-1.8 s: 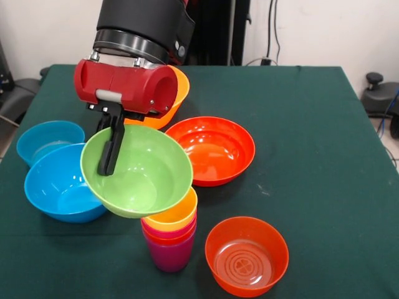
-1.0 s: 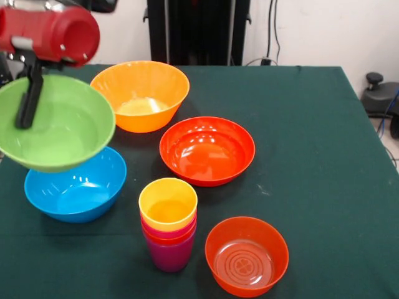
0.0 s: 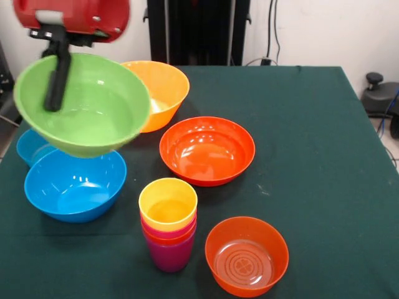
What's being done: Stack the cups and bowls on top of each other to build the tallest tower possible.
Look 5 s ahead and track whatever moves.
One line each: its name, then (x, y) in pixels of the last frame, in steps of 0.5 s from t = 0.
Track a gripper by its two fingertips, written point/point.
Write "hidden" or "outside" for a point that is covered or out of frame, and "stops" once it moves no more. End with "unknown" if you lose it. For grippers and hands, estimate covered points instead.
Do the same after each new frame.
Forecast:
green bowl: (82, 105) (166, 136) (168, 148) (152, 158) (141, 169) (153, 178) (174, 182) (182, 181) (186, 171) (183, 161) (174, 162)
gripper: (48, 108)/(48, 108) (121, 137)/(121, 137) (130, 150)/(130, 150) (112, 158)/(112, 158) (99, 170)/(99, 170) (112, 180)/(112, 180) (134, 184)/(134, 184) (145, 186)/(145, 186) (149, 175)/(149, 175) (147, 162)/(147, 162) (135, 165)/(135, 165)

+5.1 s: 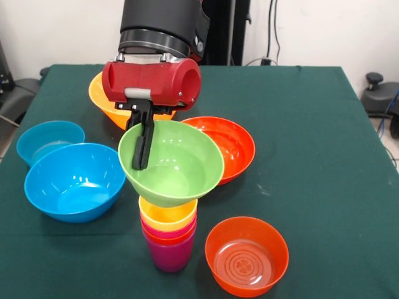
green bowl: (171, 163) (172, 165) (173, 167) (176, 169) (182, 171) (189, 175) (190, 184) (175, 186) (175, 184) (176, 184) (182, 181)
gripper: (136, 166)/(136, 166) (135, 167)/(135, 167) (137, 168)/(137, 168) (141, 172)/(141, 172) (145, 173)/(145, 173) (153, 176)/(153, 176) (155, 187)/(155, 187) (144, 189)/(144, 189) (144, 187)/(144, 187) (146, 187)/(146, 187) (153, 184)/(153, 184)

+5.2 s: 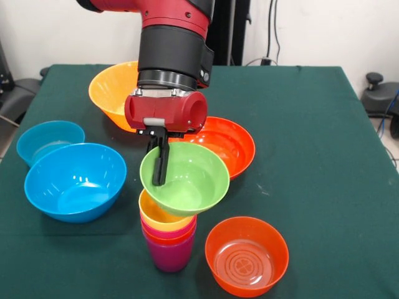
green bowl: (185, 179) (187, 176) (186, 176) (182, 175) (165, 173) (154, 173) (157, 174) (164, 175) (168, 176) (176, 179) (184, 182)
gripper: (156, 183)/(156, 183) (159, 180)/(159, 180) (159, 179)/(159, 179) (155, 179)/(155, 179) (138, 176)/(138, 176) (126, 176)/(126, 176) (129, 176)/(129, 176) (138, 178)/(138, 178) (140, 179)/(140, 179) (148, 183)/(148, 183) (156, 185)/(156, 185)

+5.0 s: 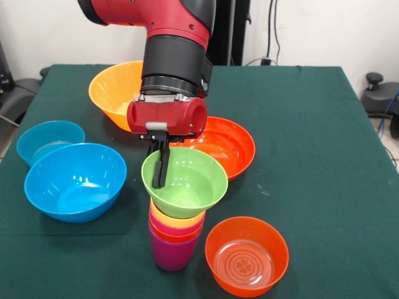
green bowl: (185, 182) (182, 182) (177, 182) (174, 183) (172, 185) stops
stack of colorful cups: (176, 222) (175, 222) (173, 222) (170, 223) stops
gripper: (156, 185)/(156, 185) (153, 185)/(153, 185) (149, 184)/(149, 184) (145, 187)/(145, 187) (144, 188)/(144, 188) (145, 189)/(141, 188) (155, 190)/(131, 187) (151, 187)/(126, 184) (120, 162)/(93, 161) (111, 152)/(83, 151) (125, 161)/(98, 160)

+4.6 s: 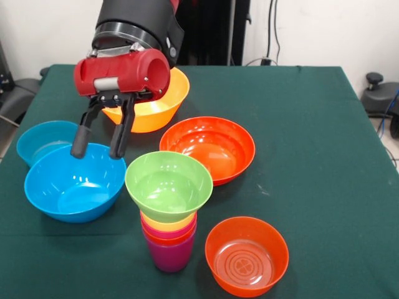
gripper: (114, 154)/(86, 153) (127, 163)/(101, 161) (102, 158)/(80, 154) (88, 155)/(69, 152) (110, 155)/(91, 151) (122, 146)/(104, 140) (118, 137)/(101, 131) (107, 136)/(90, 128) (94, 132)/(78, 124) (84, 131)/(69, 122) (82, 122)/(67, 113)

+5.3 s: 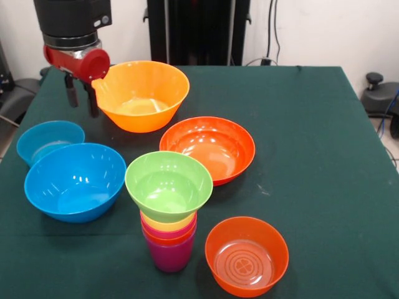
gripper: (93, 116)/(78, 108) (108, 112)/(93, 104) (92, 107)/(78, 99) (56, 95)/(44, 87) (66, 102)/(54, 94) (83, 117)/(70, 111) (94, 126)/(81, 121) (88, 130)/(75, 125) (79, 129)/(67, 124) (75, 129)/(63, 124) (69, 129)/(58, 124)

